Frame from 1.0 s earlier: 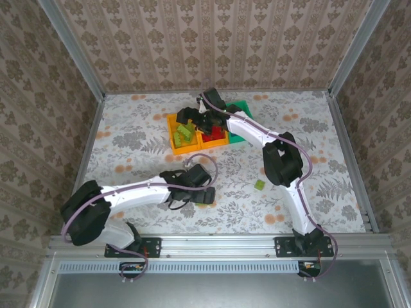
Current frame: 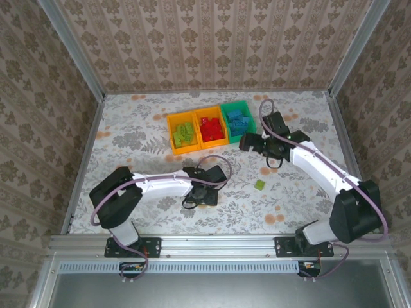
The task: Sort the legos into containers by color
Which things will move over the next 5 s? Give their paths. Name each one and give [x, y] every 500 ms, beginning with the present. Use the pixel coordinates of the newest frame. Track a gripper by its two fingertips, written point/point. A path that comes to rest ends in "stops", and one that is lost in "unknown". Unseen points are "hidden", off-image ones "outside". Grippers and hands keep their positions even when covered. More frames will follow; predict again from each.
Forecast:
long green lego brick: [203, 202] hidden hidden [182, 137] [185, 139] stops
small green lego brick: [259, 185] [259, 185] [259, 185] hidden hidden hidden [182, 128] stops
robot's left gripper: [196, 199]/[211, 201] [190, 188]/[204, 189] [180, 143]/[193, 143] [167, 132]/[181, 131] [161, 127]/[183, 126] [144, 148]/[167, 143] [139, 169]/[161, 162] [138, 173]/[160, 166] [129, 172]/[152, 165] [115, 161]/[139, 158] [119, 152]/[142, 151]
robot's right gripper: [244, 145]/[265, 150] [246, 177]/[268, 181] [246, 185]/[267, 189] [248, 185]/[268, 189] [250, 183]/[257, 184] [202, 147]/[207, 148] [182, 127]/[187, 130] [179, 119]/[190, 125] [196, 125]/[216, 125] [272, 147]/[296, 147] [277, 145]/[299, 146]

